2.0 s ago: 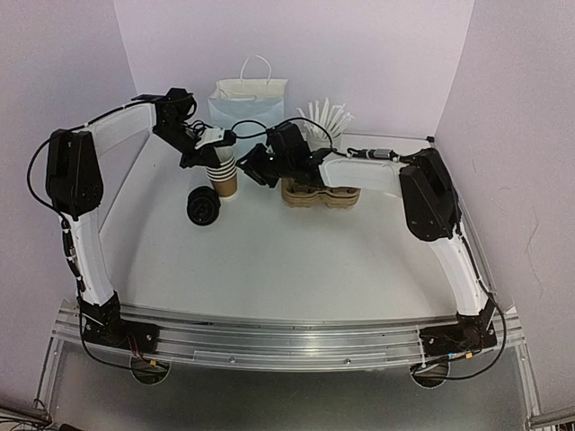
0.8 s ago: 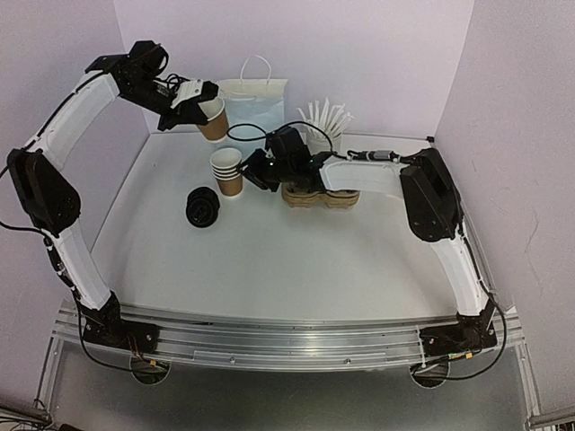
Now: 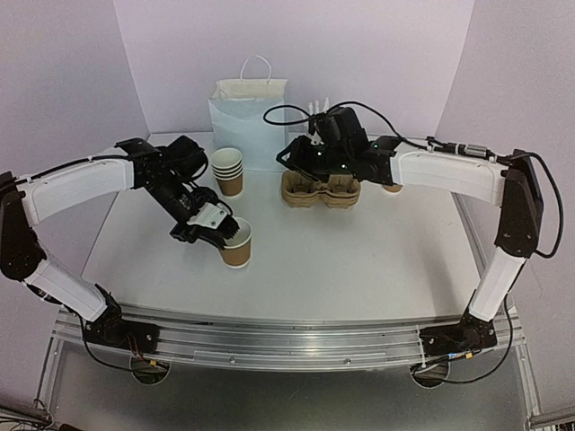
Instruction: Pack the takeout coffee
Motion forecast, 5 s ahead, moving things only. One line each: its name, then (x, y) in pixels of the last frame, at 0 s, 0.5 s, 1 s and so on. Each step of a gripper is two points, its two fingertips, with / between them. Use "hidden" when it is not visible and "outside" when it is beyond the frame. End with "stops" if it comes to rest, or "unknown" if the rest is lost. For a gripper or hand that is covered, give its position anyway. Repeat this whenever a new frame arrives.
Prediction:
black cup lid: hidden hidden (202, 211) (202, 211) (202, 211) (201, 214) (207, 218) (216, 223) (225, 227) (235, 232) (242, 236)
left gripper: (225, 249)/(231, 240) (234, 256)/(240, 248) (200, 230)/(211, 208) (190, 224)/(204, 197) (194, 230)/(211, 202) (195, 230)/(213, 206) (203, 234)/(219, 209) (212, 239)/(227, 212) (221, 244)/(235, 215) (230, 248)/(243, 218) (237, 251)/(249, 221)
right gripper: (277, 158)/(298, 171) (279, 166)/(300, 178) (279, 166)/(300, 179) (279, 166)/(300, 179) (279, 166)/(300, 179) (279, 167)/(300, 179) (277, 173)/(297, 184) (275, 182)/(292, 191) (273, 191)/(288, 198) (266, 205)/(280, 211) (258, 219)/(271, 225)

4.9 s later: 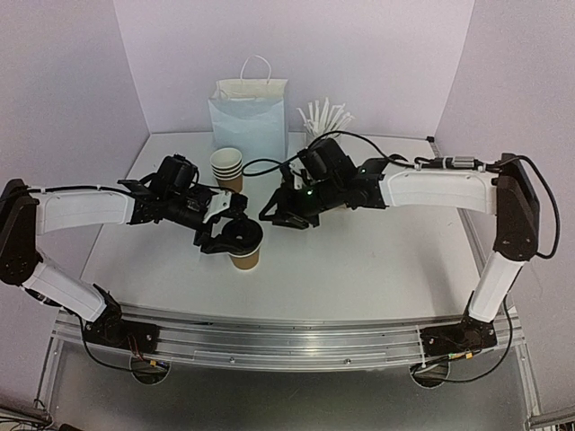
left gripper: (236, 251)/(249, 221) (238, 252)/(248, 223) (239, 254)/(247, 224) (241, 256)/(248, 225) (240, 261)/(248, 228) (236, 265)/(246, 229) (230, 259)/(240, 221) (209, 259)/(215, 239) (212, 263)/(217, 245) (217, 267)/(222, 249) (217, 270)/(224, 251)
right gripper: (260, 217)/(273, 224) (253, 222)/(266, 228) (247, 226)/(259, 232) (248, 226)/(258, 232) (246, 228)/(256, 232) (245, 229)/(253, 232) (243, 229)/(252, 232) (241, 227)/(250, 230) (242, 229)/(251, 233) (244, 231)/(252, 236) (245, 231)/(253, 238)

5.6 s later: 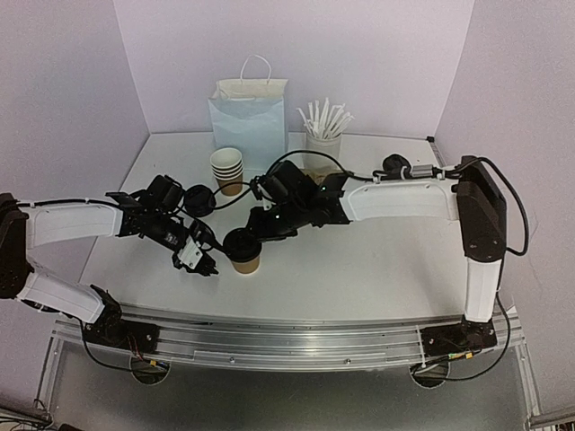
brown paper cup: (243, 252) (244, 257) (246, 256) (247, 255) (250, 254) (258, 255) (264, 255) stops
black cup lid: (242, 244) (243, 249) (244, 249) (246, 248) (249, 248) (258, 249) (263, 249) stops
left gripper: (218, 273)/(226, 253) (223, 262)/(232, 228) (238, 259)/(244, 222) (247, 259)/(253, 226) (252, 260)/(258, 230) (259, 260)/(266, 233) (263, 260)/(271, 233) (264, 260)/(272, 233) (264, 260)/(272, 233) (264, 260)/(272, 233) (261, 257)/(269, 228)
right gripper: (246, 232)/(254, 240) (242, 232)/(250, 238) (249, 233)/(256, 240) (255, 234)/(262, 241) (259, 234)/(266, 242) (267, 234)/(275, 242) (272, 236)/(280, 243) (282, 241)/(286, 248) (284, 245)/(285, 260) (284, 248)/(282, 263) (279, 242)/(280, 254)

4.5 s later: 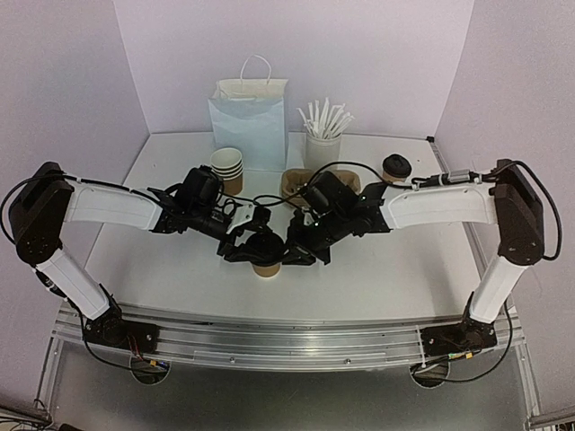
brown paper cup: (266, 255) (263, 253) (261, 251) (261, 253) (261, 255) (261, 255) (261, 255) (261, 255) (279, 239) (346, 154) (387, 157)
black cup lid: (265, 249) (262, 246) (259, 243) (260, 243) (260, 247) (260, 247) (260, 248) (260, 248) (278, 228) (351, 143) (393, 146)
left gripper: (264, 260)/(272, 233) (261, 256)/(269, 228) (258, 251)/(266, 221) (258, 244)/(266, 213) (247, 232)/(248, 196) (209, 219)/(194, 190) (208, 221)/(192, 195) (208, 220)/(191, 197) stops
right gripper: (284, 248)/(282, 263) (279, 241)/(280, 252) (271, 230)/(278, 234) (269, 229)/(277, 232) (253, 230)/(271, 234) (238, 243)/(269, 245) (244, 258)/(276, 247) (245, 260)/(276, 247) (263, 236)/(296, 227) (340, 138)/(367, 151) (381, 139)/(408, 154)

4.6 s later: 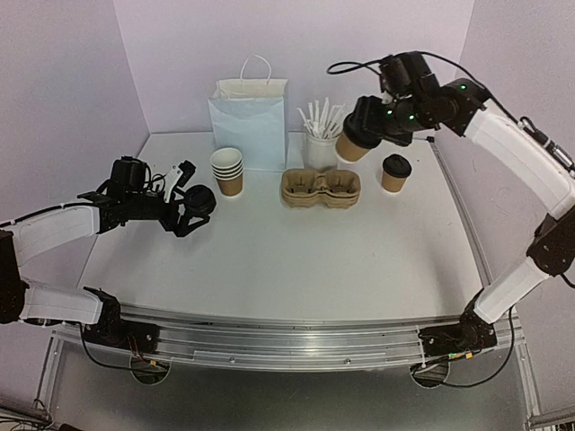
brown paper cup: (356, 141) (395, 161) (435, 181) stops
black cup lid: (362, 130) (400, 150) (438, 171) (435, 171) stops
light blue paper bag: (249, 124) (249, 124) (249, 124) (249, 124) (249, 124) (249, 124) (249, 124) (249, 116) (235, 85) (215, 53) (245, 210)
left gripper: (210, 219)/(191, 197) (208, 215)/(193, 192) (205, 211)/(195, 187) (204, 208)/(196, 183) (203, 183)/(195, 159) (211, 139)/(200, 118) (225, 118)/(223, 95) (231, 108)/(233, 101) (219, 81)/(222, 74) (188, 50)/(187, 39) (224, 191)/(228, 173)
right gripper: (351, 124)/(377, 140) (389, 143)/(416, 157) (426, 163)/(454, 174) (422, 160)/(451, 172) (420, 150)/(450, 161) (410, 138)/(440, 149) (391, 140)/(422, 150) (394, 149)/(424, 160) (391, 143)/(423, 155) (386, 138)/(417, 153) (374, 139)/(406, 152)

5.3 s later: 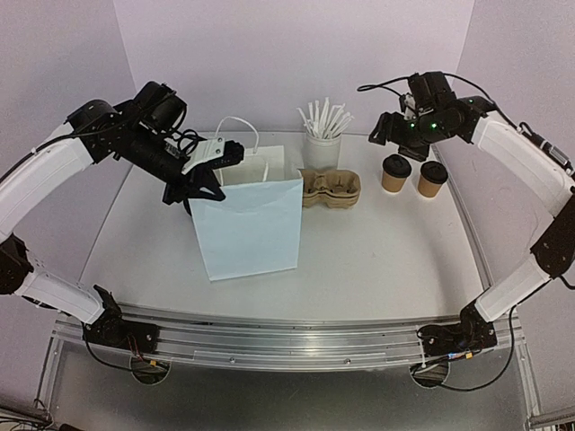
cardboard cup carrier: (321, 186) (321, 186) (321, 186) (321, 186) (321, 185) (322, 184) (323, 182) (326, 169) (343, 131) (311, 119) (266, 137)
left gripper: (225, 198)/(229, 179) (223, 217)/(230, 186) (210, 198)/(213, 158) (202, 182)/(201, 138) (202, 183)/(201, 140) (203, 185)/(203, 141) (203, 186)/(203, 142) (203, 186)/(203, 142) (204, 157)/(199, 121) (216, 154)/(215, 126) (226, 166)/(233, 141)
right gripper: (369, 141)/(401, 154) (340, 153)/(365, 160) (321, 171)/(343, 174) (316, 183)/(336, 184) (315, 185)/(332, 185) (315, 184)/(330, 184) (315, 182)/(330, 182) (319, 168)/(333, 169) (343, 128)/(354, 133) (316, 111)/(326, 119) (272, 126)/(283, 134)

